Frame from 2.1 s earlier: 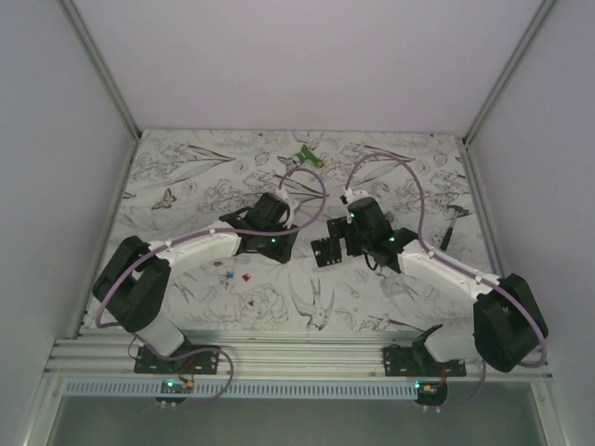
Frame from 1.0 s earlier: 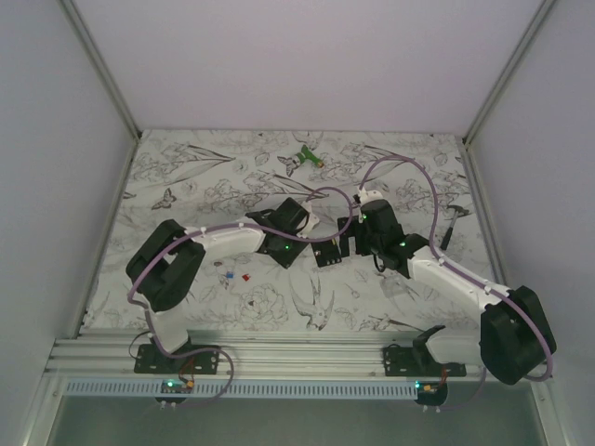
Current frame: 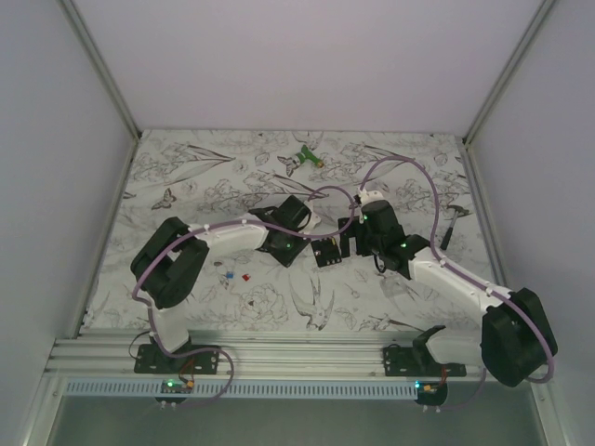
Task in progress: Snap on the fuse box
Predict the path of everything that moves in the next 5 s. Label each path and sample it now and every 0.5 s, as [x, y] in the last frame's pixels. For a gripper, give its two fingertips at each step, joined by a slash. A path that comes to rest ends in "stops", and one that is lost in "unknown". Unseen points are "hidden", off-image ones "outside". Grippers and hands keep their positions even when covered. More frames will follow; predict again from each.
robot's left gripper: [283, 258]/[290, 265] [285, 260]/[290, 264] [288, 250]/[294, 252] [291, 239]/[297, 238] [297, 237]/[303, 235] [300, 237]/[305, 236] [292, 236]/[306, 233] [289, 228]/[301, 238] [302, 245]/[307, 254] [305, 252]/[308, 260] [308, 257]/[310, 263]
robot's right gripper: [342, 244]/[371, 238] [340, 245]/[369, 239] [324, 254]/[350, 247] [301, 256]/[319, 246] [294, 247]/[304, 241] [298, 243]/[300, 242] [302, 241]/[302, 241] [308, 247]/[308, 247] [309, 261]/[309, 261] stops

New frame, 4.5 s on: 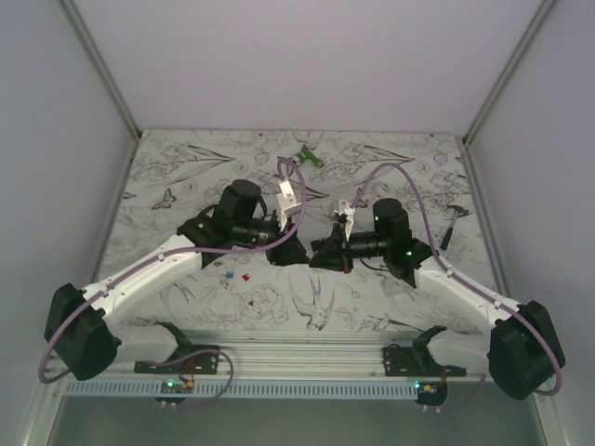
robot's left gripper: [306, 253]/[309, 260] [308, 257]/[310, 263] [308, 257]/[310, 263] [308, 261]/[309, 262] [290, 247]/[291, 248] [281, 247]/[282, 247] [282, 246]/[283, 247] stops
robot's right gripper: [309, 263]/[309, 263] [310, 264]/[310, 264] [310, 265]/[310, 265] [311, 265]/[311, 264] [335, 239]/[340, 236] [346, 245]/[352, 244] [331, 253]/[336, 251] [334, 242]/[342, 241] [330, 244]/[339, 247] [328, 244]/[332, 246] [326, 247]/[327, 247]

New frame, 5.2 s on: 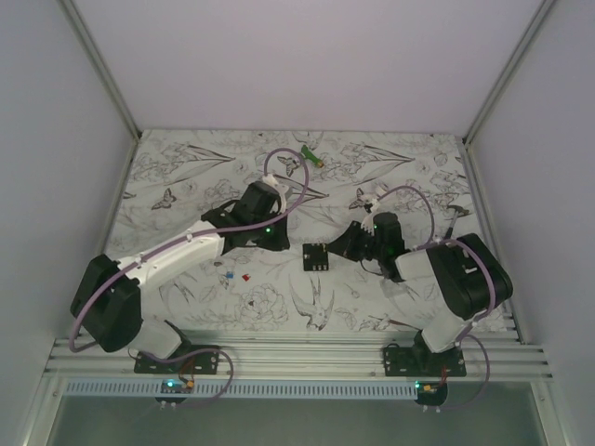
black fuse box: [315, 257] [314, 261] [314, 261] [314, 261] [314, 261] [314, 261] [314, 261] [314, 261] [314, 261] [307, 265] [300, 270]
robot's left gripper: [288, 245]/[289, 246] [305, 245]/[306, 245] [316, 251]/[317, 252] [317, 252]/[318, 253] [318, 251]/[319, 251] [320, 251]/[321, 251] [320, 251]/[321, 251] [320, 250]/[321, 250] [319, 251]/[321, 251] [319, 253]/[320, 253] [303, 262]/[304, 263]
robot's right gripper: [326, 248]/[328, 249] [331, 247]/[337, 249] [351, 241]/[372, 243] [367, 244]/[396, 247] [370, 243]/[399, 247] [370, 244]/[399, 248] stops

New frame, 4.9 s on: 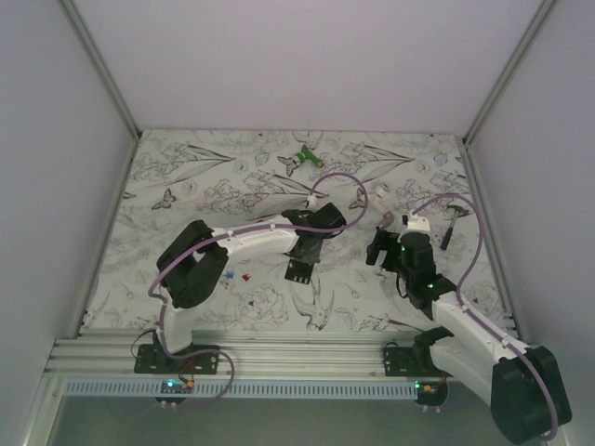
black fuse box: [300, 269] [298, 271] [294, 273] [290, 275] stops
robot's left gripper: [305, 261]/[306, 261] [302, 262]/[304, 263] [301, 262]/[302, 262] [294, 266]/[295, 266] stops

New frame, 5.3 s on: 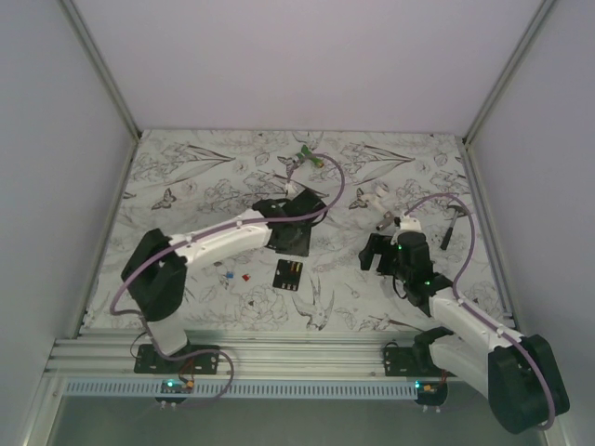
small blue fuse: [230, 275] [230, 275] [230, 275] [230, 275] [230, 274] [229, 273] [232, 270] [243, 260] [258, 249] hidden hidden
robot's left gripper: [292, 252]/[303, 254] [240, 265]/[258, 265] [222, 275]/[238, 272] [225, 276]/[233, 275] [225, 276]/[234, 275] [225, 273]/[235, 272] [229, 274]/[235, 273] [237, 257]/[243, 254] [261, 244]/[265, 239] [279, 233]/[283, 228] [283, 233]/[286, 228]
robot's right gripper: [360, 254]/[388, 256] [353, 250]/[380, 251] [349, 252]/[376, 252] [349, 252]/[376, 253] [349, 253]/[376, 253] [349, 253]/[376, 253] [349, 253]/[376, 253] [330, 246]/[356, 242] [299, 238]/[322, 226] [283, 240]/[299, 230] [284, 233]/[294, 227]

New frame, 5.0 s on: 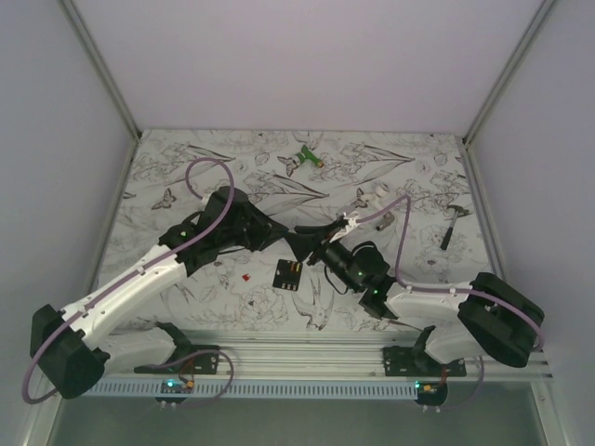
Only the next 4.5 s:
black fuse box: [287, 275] [287, 275] [287, 275] [287, 275] [287, 275] [287, 275] [291, 271] [295, 265] stops
small orange fuse: [293, 267] [293, 267] [293, 267] [293, 267] [293, 267] [293, 267] [295, 262] [296, 255] stops
robot's left gripper: [283, 233]/[286, 228] [283, 231]/[286, 226] [282, 231]/[285, 226] [278, 241]/[285, 230] [260, 263]/[271, 254] [268, 288]/[272, 286] [281, 289]/[284, 288] [301, 280]/[305, 279] [262, 270]/[278, 263] [224, 270]/[253, 258]
robot's right gripper: [284, 233]/[294, 227] [283, 231]/[288, 227] [283, 229]/[284, 228] [288, 234]/[288, 234] [310, 237]/[310, 237] [318, 249]/[318, 249] [320, 252]/[320, 252] [321, 256]/[321, 256] [305, 251]/[305, 251] [289, 252]/[289, 252]

